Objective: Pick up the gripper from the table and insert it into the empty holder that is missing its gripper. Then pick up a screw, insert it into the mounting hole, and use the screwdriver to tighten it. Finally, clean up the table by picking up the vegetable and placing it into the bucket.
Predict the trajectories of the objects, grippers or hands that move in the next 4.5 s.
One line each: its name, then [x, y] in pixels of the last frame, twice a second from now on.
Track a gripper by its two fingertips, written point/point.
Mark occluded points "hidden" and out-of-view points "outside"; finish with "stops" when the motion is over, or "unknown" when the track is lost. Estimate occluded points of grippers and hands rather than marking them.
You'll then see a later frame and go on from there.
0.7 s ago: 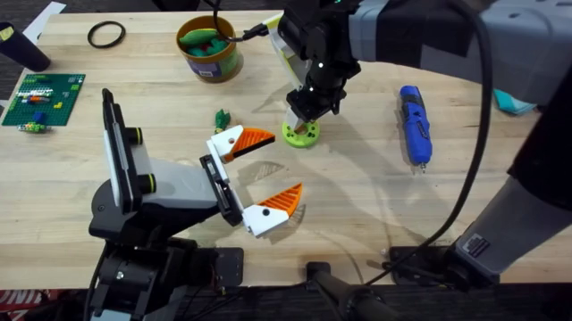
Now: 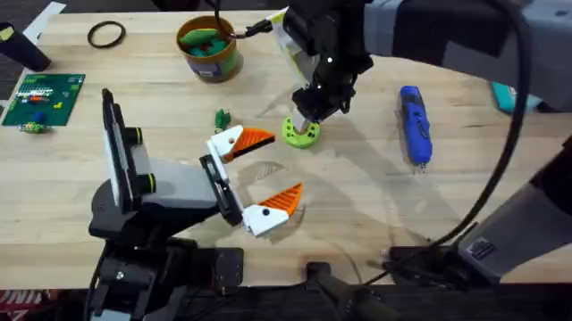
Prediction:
right gripper: [298, 131]/[302, 133] [297, 133]/[302, 134] [297, 134]/[301, 136] [297, 136]/[302, 138] [298, 136]/[303, 138] [298, 135]/[304, 138] [298, 135]/[305, 138] [307, 127]/[315, 131] [319, 117]/[326, 122] [330, 108]/[338, 113]

